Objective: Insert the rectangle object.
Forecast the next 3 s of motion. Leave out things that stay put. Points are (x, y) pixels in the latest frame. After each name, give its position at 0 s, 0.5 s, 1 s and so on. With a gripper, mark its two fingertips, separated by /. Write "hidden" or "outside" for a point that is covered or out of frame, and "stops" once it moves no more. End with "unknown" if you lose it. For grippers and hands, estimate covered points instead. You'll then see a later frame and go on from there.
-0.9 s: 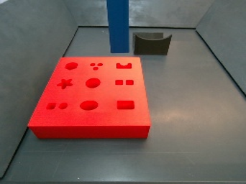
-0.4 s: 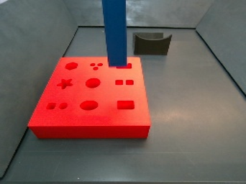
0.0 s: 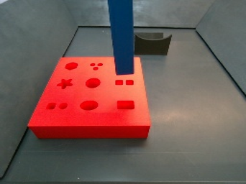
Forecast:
blue rectangular block: (122, 29) (119, 45) (125, 59) (123, 65) (121, 70) (122, 76) (124, 80)
gripper: outside (128, 13)/(102, 16) (134, 33)/(110, 35) (132, 41)/(108, 43) (130, 47)/(106, 48) (134, 54)/(111, 55) (136, 64)/(114, 64)

